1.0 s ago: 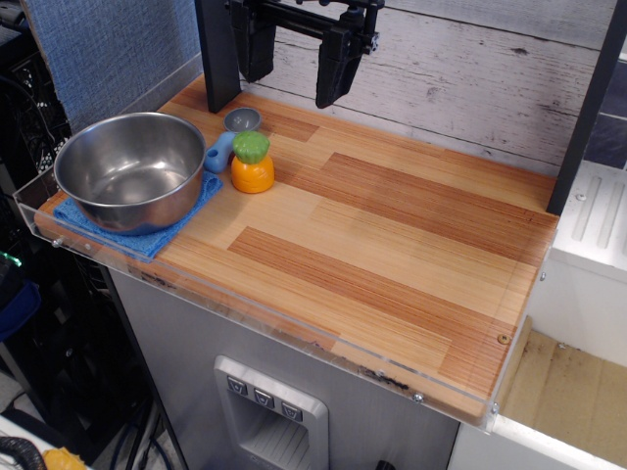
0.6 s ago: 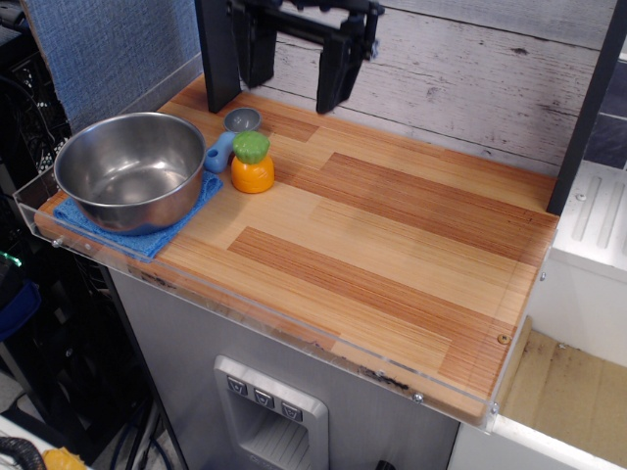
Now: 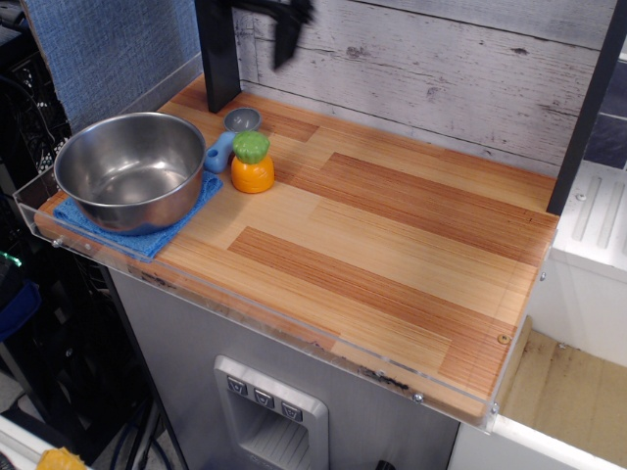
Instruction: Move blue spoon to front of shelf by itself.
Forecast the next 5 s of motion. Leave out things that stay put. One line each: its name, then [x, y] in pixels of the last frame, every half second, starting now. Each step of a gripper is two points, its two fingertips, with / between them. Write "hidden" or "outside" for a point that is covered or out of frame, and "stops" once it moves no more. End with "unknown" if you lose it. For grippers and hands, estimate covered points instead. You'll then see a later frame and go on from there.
blue-handled gray spoon: [231, 138] [231, 138] [231, 138] [231, 138] [231, 138] [231, 138] [228, 136] [204, 115] [186, 67] [291, 147] [352, 247]
black robot gripper: [215, 49]/[280, 68] [185, 46]/[241, 59] [149, 66]/[204, 81] [154, 83]/[209, 99] [187, 110]/[241, 126] [202, 129]/[254, 146] [213, 133]/[254, 146] [183, 110]/[227, 119] [164, 62]/[210, 66] [267, 133]/[323, 146] [324, 229]/[384, 251]

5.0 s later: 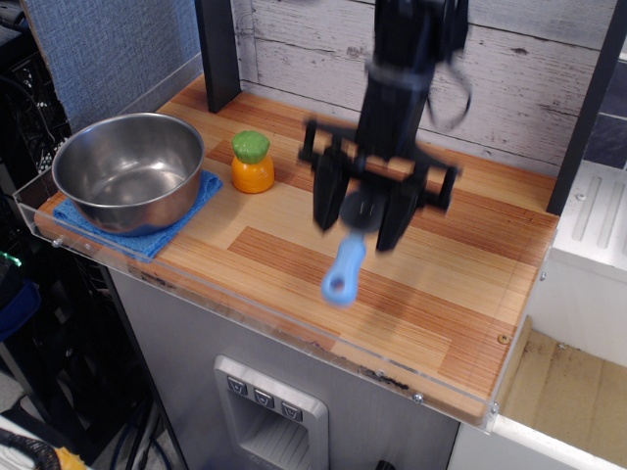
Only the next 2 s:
blue-handled gray spoon: [352, 247] [350, 252] [349, 257] [356, 260] [360, 260]
black robot gripper: [324, 229]/[384, 251] [321, 234]/[381, 256] [317, 239]/[378, 261] [283, 196]/[352, 221] [229, 134]/[297, 155]

